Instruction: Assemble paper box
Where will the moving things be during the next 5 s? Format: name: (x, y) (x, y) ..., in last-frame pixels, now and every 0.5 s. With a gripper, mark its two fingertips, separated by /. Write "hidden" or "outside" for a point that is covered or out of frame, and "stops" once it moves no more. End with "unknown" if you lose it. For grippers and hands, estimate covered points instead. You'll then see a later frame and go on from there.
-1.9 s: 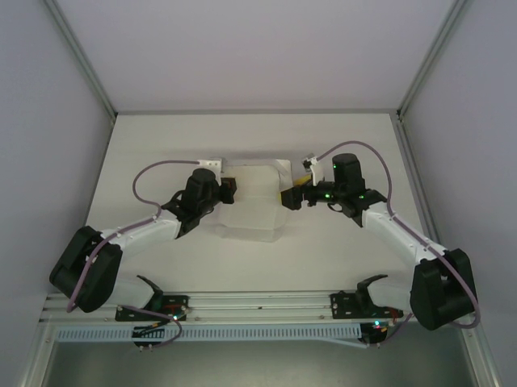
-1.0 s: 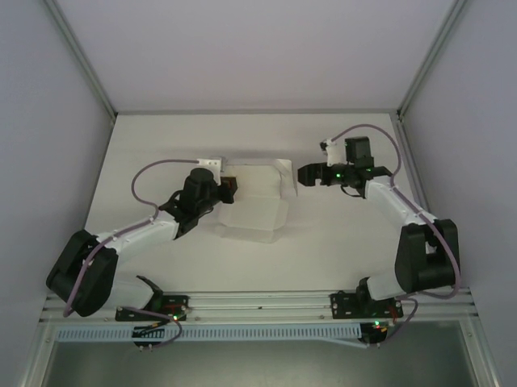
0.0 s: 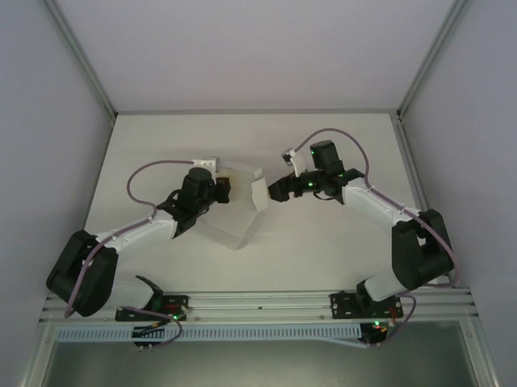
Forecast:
white paper box: (233, 202) (239, 202) (243, 202) (249, 200) (256, 195) (259, 195) (260, 190) (258, 191) stops
robot's right gripper: (266, 190)/(278, 180) (270, 186)/(287, 176) (276, 188)/(289, 179) (268, 186)/(277, 179) (270, 177)/(279, 173) (282, 171)/(284, 171) (284, 165)/(286, 165) (281, 169)/(289, 167) (278, 170)/(290, 165) (285, 164)/(287, 163) (279, 171)/(291, 168)

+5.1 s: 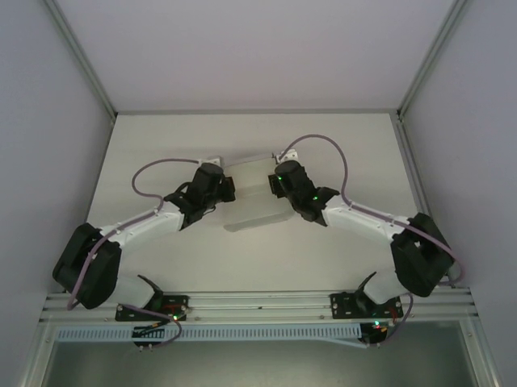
white paper box: (254, 190) (254, 189) (248, 202) (236, 213) (245, 216) (253, 217) (251, 215) (248, 210) (239, 199) (247, 192) (247, 192)
robot's left gripper: (229, 182)/(229, 182) (229, 179)/(229, 179) (237, 176)/(237, 176) (243, 189)/(243, 189) (244, 198)/(245, 201) (249, 188)/(252, 205) (248, 148)/(265, 175) (165, 178)/(196, 175) (166, 181)/(196, 175) (183, 178)/(211, 175) (194, 174)/(220, 181)
robot's right gripper: (274, 174)/(290, 170) (276, 173)/(305, 164) (316, 177)/(348, 176) (323, 190)/(354, 190) (325, 195)/(355, 197) (324, 200)/(354, 202) (302, 199)/(327, 192) (254, 195)/(265, 181) (261, 196)/(261, 195) (264, 206)/(275, 204) (276, 177)/(299, 168)

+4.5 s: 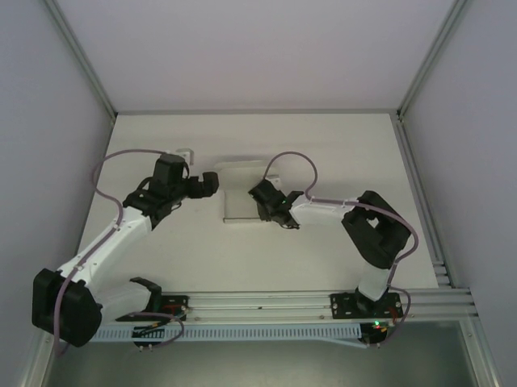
white paper box: (247, 192) (247, 192) (247, 191) (250, 187) (255, 181) (257, 181) (262, 195) (267, 207) (271, 215) (273, 220) (274, 222)
robot's left gripper: (183, 178)/(211, 175) (194, 175)/(220, 181) (209, 163)/(226, 176) (224, 171)/(226, 173) (234, 168)/(234, 168) (240, 164)/(240, 164) (243, 185)/(243, 185) (249, 194)/(249, 194) (254, 198)/(254, 198) (252, 204)/(254, 205) (240, 206)/(258, 215)
robot's right gripper: (264, 206)/(275, 204) (275, 178)/(299, 169) (269, 182)/(281, 173) (274, 177)/(277, 175) (279, 168)/(279, 168) (279, 173)/(279, 173) (282, 189)/(284, 189) (276, 196)/(293, 193) (279, 196)/(306, 191) (294, 193)/(318, 192) (288, 216)/(308, 215)

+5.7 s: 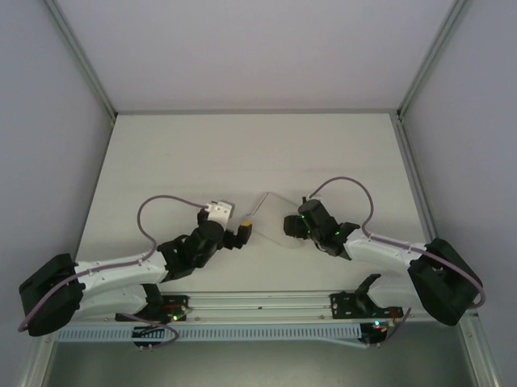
white paper box: (277, 219) (274, 216) (271, 213) (267, 213) (264, 212) (261, 212) (260, 208) (259, 206) (269, 189) (276, 177) (274, 182)
robot's left gripper: (218, 210)/(246, 218) (243, 191)/(265, 195) (254, 202)/(265, 203) (254, 201)/(257, 200) (243, 202)/(245, 202) (241, 203)/(242, 203) (241, 202)/(241, 202) (236, 191)/(246, 190) (220, 169)/(242, 183) (251, 178)/(266, 210) (249, 175)/(262, 204)
robot's right gripper: (288, 220)/(307, 220) (288, 217)/(302, 217) (289, 211)/(297, 211) (285, 204)/(306, 206) (289, 200)/(310, 208) (275, 205)/(291, 213) (268, 198)/(278, 204) (272, 197)/(278, 200) (282, 181)/(288, 185) (288, 168)/(291, 176) (284, 175)/(287, 185)

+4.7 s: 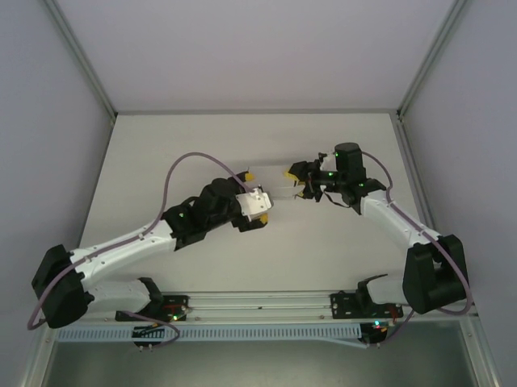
white paper box: (273, 181) (275, 183) (275, 187) (268, 196) (263, 211) (262, 214) (262, 214) (261, 211) stops
robot's left gripper: (251, 179)/(265, 210) (252, 176)/(261, 196) (255, 183)/(260, 197) (249, 196)/(253, 208) (248, 210)/(251, 222) (248, 210)/(250, 222) (248, 210)/(250, 222) (247, 209)/(250, 221) stops
robot's right gripper: (285, 173)/(288, 182) (284, 176)/(287, 186) (284, 174)/(288, 188) (320, 146)/(332, 163) (297, 174)/(310, 168) (285, 198)/(292, 189) (284, 197)/(284, 197) (281, 191)/(281, 191) (279, 188)/(279, 188) (278, 188)/(278, 188) (281, 195)/(284, 196)

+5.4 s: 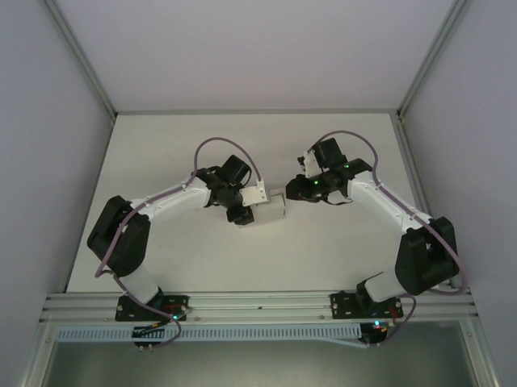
robot's left gripper: (247, 205)/(251, 216) (247, 205)/(251, 216) (247, 205)/(251, 216) (248, 205)/(251, 216) (247, 205)/(250, 216) (247, 205)/(250, 216) (247, 202)/(251, 217) (240, 181)/(255, 207) (229, 194)/(239, 202) (234, 199)/(234, 199) (235, 195)/(235, 195)
robot's right gripper: (285, 194)/(292, 194) (284, 193)/(292, 191) (282, 191)/(284, 190) (282, 191)/(283, 190) (278, 189)/(278, 189) (281, 195)/(282, 195) stops

